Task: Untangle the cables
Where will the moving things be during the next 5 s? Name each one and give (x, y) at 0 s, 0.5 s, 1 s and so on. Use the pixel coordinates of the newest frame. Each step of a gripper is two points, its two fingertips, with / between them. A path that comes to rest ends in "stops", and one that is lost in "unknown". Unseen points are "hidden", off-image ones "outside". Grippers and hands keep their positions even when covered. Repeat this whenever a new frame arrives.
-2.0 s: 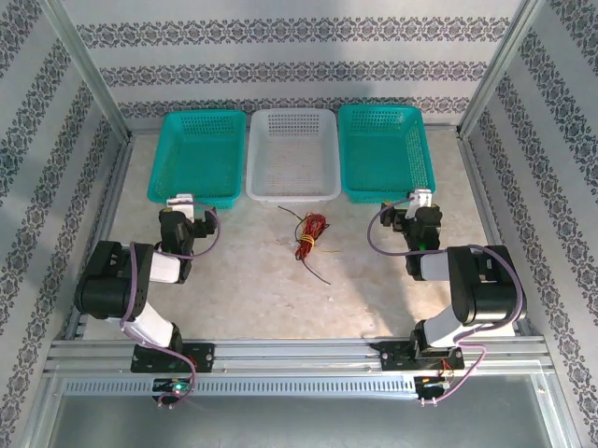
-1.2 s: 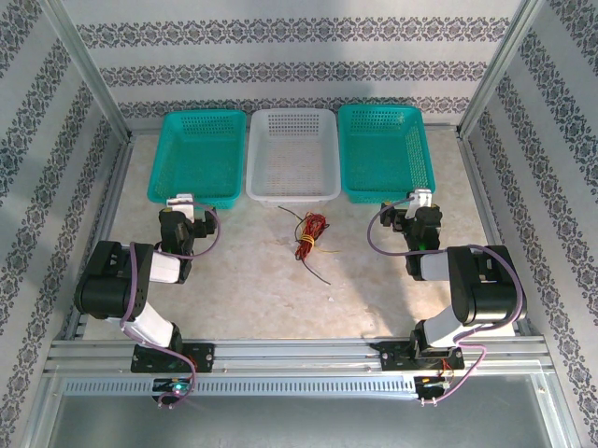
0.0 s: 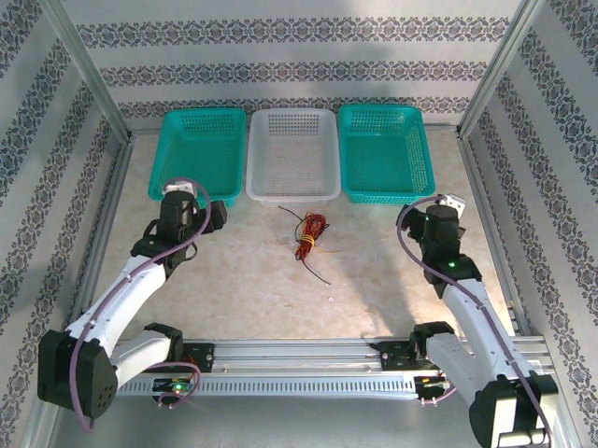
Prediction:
yellow cable: (307, 240) hidden hidden hidden hidden (299, 222) (282, 235) (275, 236) (275, 233) (276, 225) (274, 217)
yellow cable: (308, 236) hidden hidden hidden hidden (297, 217) (277, 228) stops
red cable: (311, 232) hidden hidden hidden hidden (296, 210) (274, 219) stops
red cable: (311, 232) hidden hidden hidden hidden (296, 210) (274, 219) stops
red cable: (311, 232) hidden hidden hidden hidden (296, 210) (274, 219) stops
black cable: (307, 239) (307, 239) (307, 239) (305, 231) (302, 221) (295, 217) (279, 226) (275, 228) (279, 230) stops
robot's left gripper: (186, 212)/(217, 206) (194, 212)/(217, 203) (196, 227)/(219, 217) (197, 230)/(220, 219) (208, 230)/(234, 219) (257, 215)/(275, 214) (267, 225)/(288, 229) (271, 226)/(285, 227) (278, 224)/(281, 223) (272, 219)/(273, 218) (272, 211)/(273, 212)
robot's right gripper: (411, 210)/(443, 224) (334, 220)/(370, 223) (294, 246)/(324, 248) (303, 248)/(315, 250) (307, 245)/(308, 245) (304, 236)/(305, 235) (282, 249)/(283, 248) (283, 252)/(284, 250) (285, 253)/(286, 252) (303, 227)/(337, 211) (304, 212)/(316, 210)

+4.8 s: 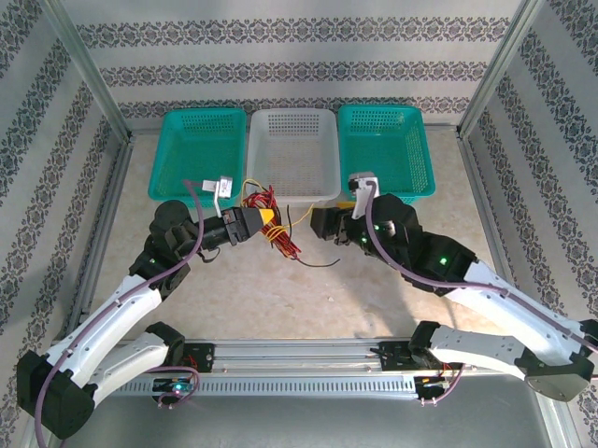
yellow cable: (275, 217) (274, 216) (265, 196) (257, 177) (252, 190) (266, 198) (278, 200) (263, 168) (285, 177) (295, 186) (273, 188)
yellow cable: (275, 228) (277, 226) (271, 203) (266, 181) (258, 197) (268, 217) (278, 222) (270, 151) (273, 188) (270, 211) (247, 188)
red cable: (271, 220) (274, 217) (269, 194) (263, 171) (255, 189) (264, 210) (276, 214) (269, 145) (271, 180) (267, 203) (245, 182)
red cable: (273, 223) (276, 220) (270, 197) (265, 174) (257, 192) (266, 212) (278, 217) (271, 147) (273, 183) (269, 206) (247, 184)
red cable: (273, 223) (276, 220) (270, 197) (265, 174) (257, 192) (266, 212) (278, 217) (271, 147) (273, 183) (269, 206) (247, 184)
black cable: (282, 230) (284, 228) (276, 203) (267, 177) (261, 193) (272, 215) (285, 224) (278, 152) (280, 189) (278, 212) (259, 191)
robot's left gripper: (271, 212)/(272, 213) (274, 210)/(274, 210) (278, 200)/(277, 200) (260, 162)/(259, 163) (250, 173)/(252, 173) (260, 210)/(262, 211) (275, 205)/(274, 208) (266, 139)/(268, 140) (275, 185)/(277, 186) (264, 201)/(264, 203) (230, 168)/(230, 170)
robot's right gripper: (313, 210)/(335, 206) (303, 209)/(304, 209) (310, 191)/(310, 191) (284, 203)/(284, 203) (281, 222)/(281, 222) (293, 155)/(293, 155) (316, 161)/(316, 161) (289, 219)/(289, 219) (326, 157)/(326, 157) (380, 115)/(381, 115) (348, 216)/(348, 216)

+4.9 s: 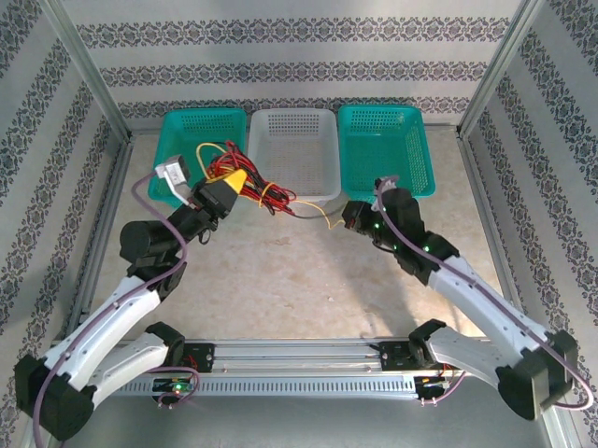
yellow cable: (265, 189) (306, 181) (346, 172) (369, 184) (350, 196) (326, 212) (306, 227) (276, 204) (235, 160) (207, 143) (200, 155)
yellow cable: (249, 185) (241, 203) (234, 220) (259, 247) (270, 256) stops
red cable: (247, 178) (239, 197) (232, 216) (258, 244) (275, 251) stops
red cable: (249, 180) (241, 199) (234, 218) (259, 245) (275, 251) stops
red cable: (249, 180) (241, 199) (234, 218) (259, 245) (275, 251) stops
black cable: (261, 188) (252, 205) (244, 222) (269, 249) (281, 258) stops
robot's left gripper: (243, 169)/(243, 171) (210, 176)/(212, 175) (221, 207)/(223, 206) (250, 237)/(253, 236) (226, 249)/(252, 240) (246, 203)/(267, 219) (294, 223)/(302, 245) (301, 236)/(301, 236) (260, 177)/(260, 178) (203, 113)/(203, 113) (191, 125)/(219, 126)
robot's right gripper: (345, 206)/(345, 206) (379, 221)/(379, 221) (432, 170)/(432, 170) (457, 168)/(457, 168) (424, 178)/(424, 178) (382, 181)/(382, 181) (358, 181)/(358, 181) (354, 173)/(355, 173) (391, 193)/(413, 205) (353, 237)/(372, 244) (346, 234)/(365, 241)

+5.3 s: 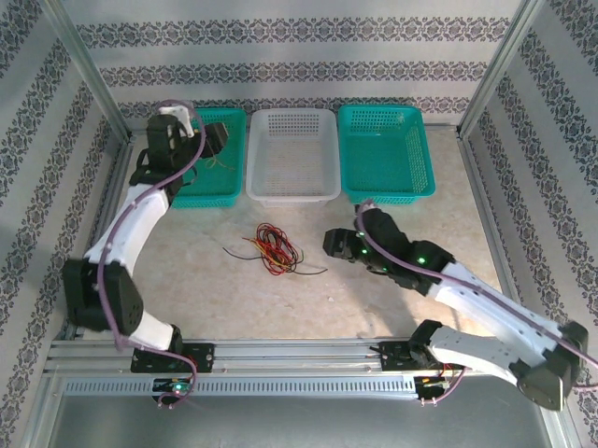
yellow cable: (268, 255) (268, 255) (268, 254) (266, 249) (264, 249) (270, 238) (279, 226) (282, 232) (326, 277) (343, 287) (343, 287)
red cable: (275, 248) (274, 248) (272, 248) (271, 248) (273, 250) (271, 234) (283, 222) (306, 208) (305, 213) (300, 221) (296, 220)
red cable: (275, 248) (274, 248) (272, 248) (271, 248) (273, 252) (271, 241) (280, 235) (283, 233) (297, 246) (298, 256) (297, 256)
red cable: (275, 248) (274, 248) (272, 248) (271, 250) (273, 254) (271, 245) (280, 239) (280, 240) (303, 258) (312, 271) (312, 271)
black cable: (278, 256) (278, 256) (279, 256) (280, 256) (283, 258) (278, 248) (283, 240) (287, 240) (303, 259) (316, 269) (316, 269)
robot's left gripper: (198, 133)/(220, 128) (216, 216)/(230, 213) (241, 255)/(251, 252) (242, 248)/(254, 244) (241, 247)/(254, 243) (259, 246)/(273, 243) (269, 242)/(274, 241) (260, 248)/(261, 248) (247, 242)/(265, 241) (280, 215)/(292, 213) (285, 207)/(290, 206)
robot's right gripper: (328, 239)/(349, 242) (296, 249)/(317, 249) (287, 259)/(295, 258) (271, 250)/(287, 247) (280, 254)/(281, 254) (278, 228)/(278, 228) (291, 216)/(291, 216) (350, 208)/(350, 208) (334, 218)/(335, 218) (315, 222)/(315, 222) (308, 225)/(308, 225)

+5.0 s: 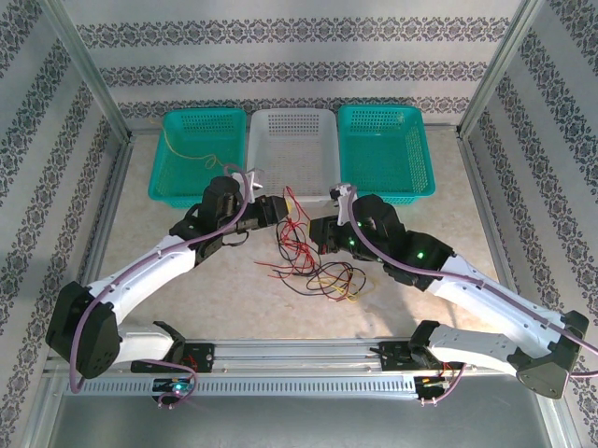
red cable: (296, 220) (295, 221) (292, 214) (300, 194) (301, 191) (298, 189) (300, 192) (289, 190) (281, 186) (278, 182) (267, 180)
red cable: (297, 256) (295, 254) (296, 254) (298, 252) (299, 250) (300, 250) (296, 241) (292, 237) (289, 236) (288, 234) (302, 227)
red cable: (312, 271) (312, 271) (312, 269) (310, 264) (309, 263) (309, 264) (307, 284) (306, 290) stops
robot's left gripper: (285, 207)/(290, 206) (256, 216)/(256, 216) (238, 207)/(238, 207) (228, 216)/(239, 203) (273, 203)/(288, 210) (297, 209)/(303, 213) (290, 206)/(291, 206) (273, 195)/(274, 195) stops
robot's right gripper: (308, 225)/(308, 225) (330, 222)/(330, 222) (330, 222)/(330, 222) (328, 187)/(328, 187) (318, 183)/(318, 183) (318, 183)/(318, 183) (336, 190)/(350, 194) (307, 231)/(326, 233) (286, 224)/(300, 224) (287, 220)/(298, 220) (273, 219)/(274, 219)

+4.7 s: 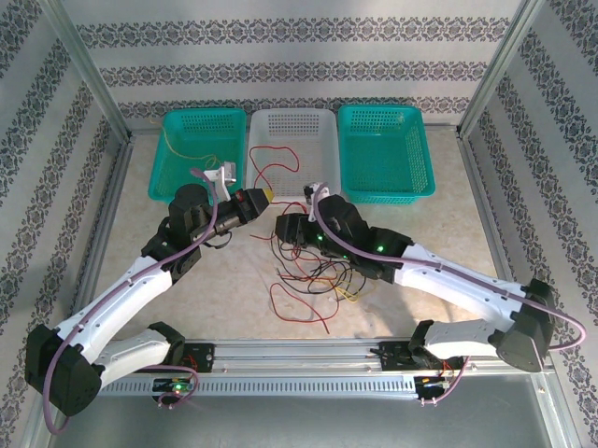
red cable: (277, 180) (261, 180) (254, 184) (252, 189) (254, 192) (260, 193) (273, 194) (275, 193) (278, 190) (283, 183) (324, 155)
red cable: (287, 233) (312, 222) (334, 197) (355, 163) (363, 154) (366, 151) hidden (368, 154) stops
robot's left gripper: (271, 193)/(271, 193) (265, 195)/(265, 195) (232, 203)/(232, 203) (242, 209)/(242, 209) (246, 212)/(246, 212) (251, 211)/(251, 210) (266, 201)/(266, 201) (267, 203)/(267, 203) (267, 207)/(267, 207) (264, 208)/(270, 206) (255, 217)/(263, 215)
robot's right gripper: (277, 222)/(288, 222) (290, 209)/(290, 209) (363, 199)/(363, 199) (366, 150)/(367, 150) (380, 85)/(380, 85) (359, 122)/(378, 133) (307, 183)/(329, 178) (276, 189)/(292, 182) (287, 175)/(287, 175) (297, 170)/(297, 170) (348, 144)/(348, 144)

